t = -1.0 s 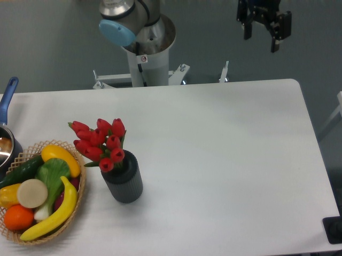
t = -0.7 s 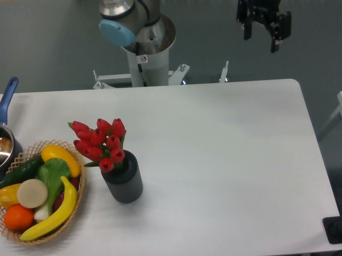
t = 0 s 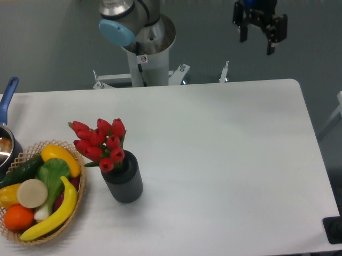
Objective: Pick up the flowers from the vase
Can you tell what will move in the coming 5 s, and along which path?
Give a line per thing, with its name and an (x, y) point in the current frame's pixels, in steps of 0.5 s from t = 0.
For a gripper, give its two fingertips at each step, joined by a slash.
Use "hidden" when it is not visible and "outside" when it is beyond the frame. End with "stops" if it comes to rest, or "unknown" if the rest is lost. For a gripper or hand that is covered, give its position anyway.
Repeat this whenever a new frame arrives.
gripper: (268, 54)/(243, 42) (257, 63)/(227, 54) (249, 75)/(216, 68) (223, 103)/(193, 93) (195, 126)/(167, 112) (161, 138)/(137, 119) (141, 145)/(121, 124) (126, 157)/(108, 133) (118, 160)/(100, 134) (120, 161)/(102, 136) (126, 162)/(107, 137)

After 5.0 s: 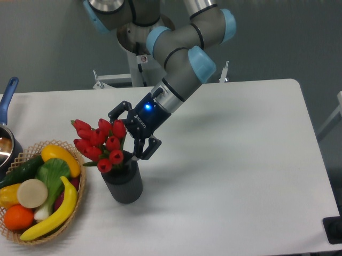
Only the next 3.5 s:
red tulip bouquet: (103, 147) (102, 147) (96, 148) (101, 148) (100, 140) (98, 129) (89, 108) (87, 94)
gripper: (126, 162)/(107, 137) (116, 168)/(99, 141) (108, 166)/(96, 147) (111, 163)/(102, 151) (115, 160)/(105, 146) (109, 147)/(97, 133) (98, 126)/(84, 111) (103, 116)/(88, 101)

